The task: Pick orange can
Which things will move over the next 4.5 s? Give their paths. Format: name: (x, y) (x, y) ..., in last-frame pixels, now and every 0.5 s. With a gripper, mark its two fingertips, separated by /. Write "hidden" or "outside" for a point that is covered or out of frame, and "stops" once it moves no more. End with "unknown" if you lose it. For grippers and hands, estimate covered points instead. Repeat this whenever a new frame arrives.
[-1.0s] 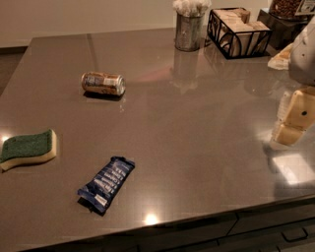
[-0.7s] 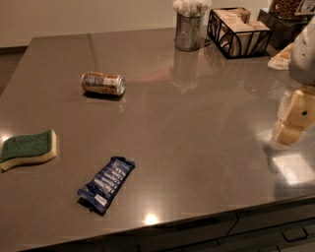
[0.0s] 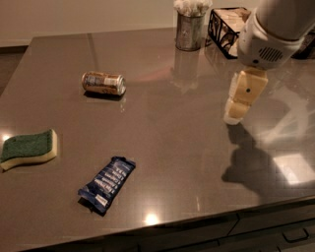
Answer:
orange can: (103, 84) (103, 84) (103, 84) (103, 84) (103, 84) (103, 84) (103, 85) (104, 84) (106, 80) (106, 70)
robot gripper: (231, 122)/(231, 106) (194, 109)/(196, 94) (164, 104)/(168, 89) (138, 104)/(144, 88) (113, 103)/(120, 87) (96, 107)/(105, 89) (92, 103)/(100, 87) (94, 97)/(100, 84) (98, 91)/(103, 79) (99, 82)/(103, 70)

